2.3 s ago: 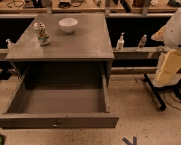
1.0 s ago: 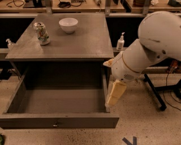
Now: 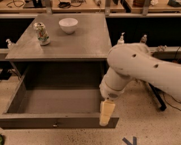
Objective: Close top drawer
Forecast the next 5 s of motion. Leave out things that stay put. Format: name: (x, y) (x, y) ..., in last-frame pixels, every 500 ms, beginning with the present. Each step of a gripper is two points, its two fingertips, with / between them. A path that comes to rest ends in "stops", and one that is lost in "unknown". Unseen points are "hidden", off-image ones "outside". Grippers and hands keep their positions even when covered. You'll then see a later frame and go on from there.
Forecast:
grey top drawer: (60, 97) (60, 97) (60, 97) (60, 97) (60, 97) (60, 96) (61, 93) (61, 88) (62, 84) (62, 82) (62, 81)
robot gripper with yellow fingers: (103, 125)/(100, 87) (103, 132)/(100, 96) (101, 135)/(99, 100) (96, 134)/(94, 101) (90, 128)/(89, 99) (89, 123)/(89, 95) (89, 115)/(90, 88) (90, 104)/(90, 80) (90, 98)/(90, 74) (90, 93)/(90, 71) (90, 92)/(91, 71)

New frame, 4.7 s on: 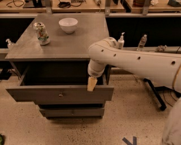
grey top drawer: (62, 81) (62, 81) (62, 81) (62, 81) (62, 81) (62, 81) (62, 81) (62, 80) (62, 80) (63, 78) (63, 76)
robot gripper with yellow fingers: (90, 91)/(90, 69) (90, 92)/(92, 72) (90, 97)/(90, 80) (88, 104)/(88, 91) (84, 108)/(84, 99) (81, 109)/(81, 102) (79, 109)/(79, 102) (79, 105)/(79, 98) (79, 101)/(79, 94) (79, 98)/(80, 91) (80, 95)/(80, 88)

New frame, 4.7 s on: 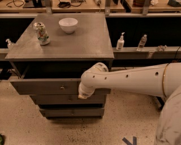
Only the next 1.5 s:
grey top drawer: (63, 78) (63, 75) (64, 74) (64, 74)
robot gripper with yellow fingers: (79, 97)/(79, 90) (80, 94)/(80, 87) (81, 91)/(81, 84) (81, 87)/(82, 81)

